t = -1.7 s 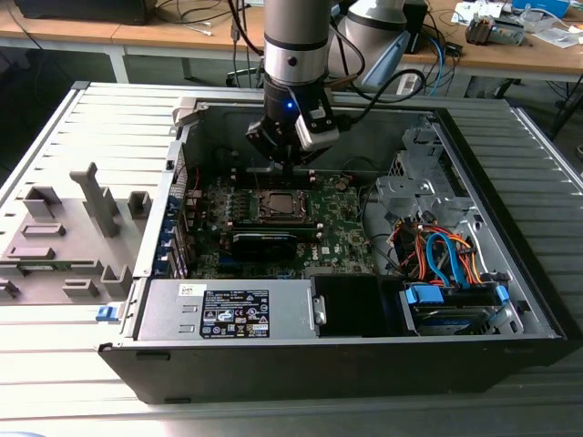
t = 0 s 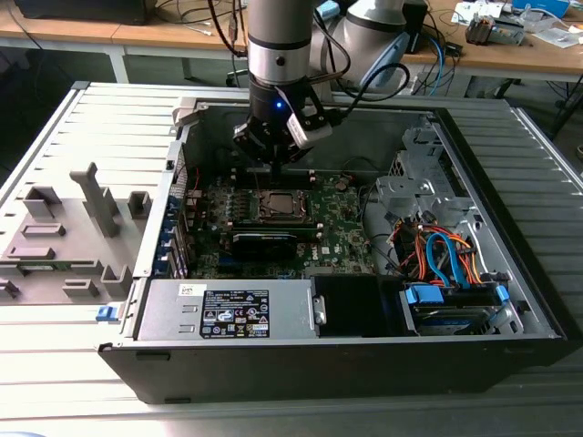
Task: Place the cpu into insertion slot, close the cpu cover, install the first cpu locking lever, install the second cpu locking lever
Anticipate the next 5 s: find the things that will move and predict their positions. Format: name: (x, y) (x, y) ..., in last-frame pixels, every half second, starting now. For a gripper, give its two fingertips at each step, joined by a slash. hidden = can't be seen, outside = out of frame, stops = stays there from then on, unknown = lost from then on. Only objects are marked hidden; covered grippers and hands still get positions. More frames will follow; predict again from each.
gripper: (277, 181)/(277, 181) (272, 180)/(272, 180) (267, 180)/(267, 180) (260, 180)/(259, 180) (253, 180)/(253, 180) (248, 180)/(247, 180) (245, 178)/(244, 178) (244, 175)/(243, 175) stops

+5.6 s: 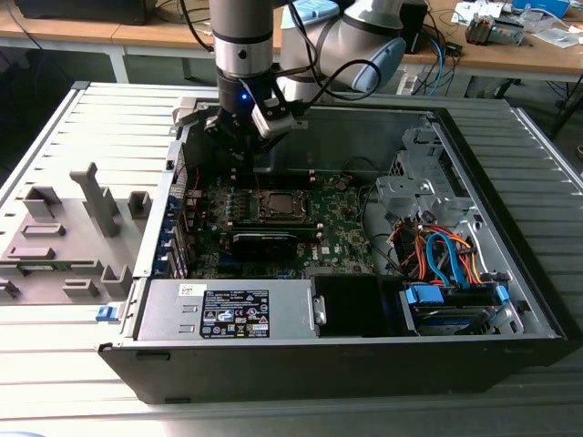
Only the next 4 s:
metal cpu locking lever: (257, 181) (258, 180) (259, 179) (261, 178) (277, 181) stops
gripper: (249, 171)/(248, 171) (253, 171)/(252, 171) (254, 171)/(254, 171) (256, 172)/(255, 172) (257, 172)/(257, 172) (258, 174)/(257, 174) (259, 176)/(259, 176) stops

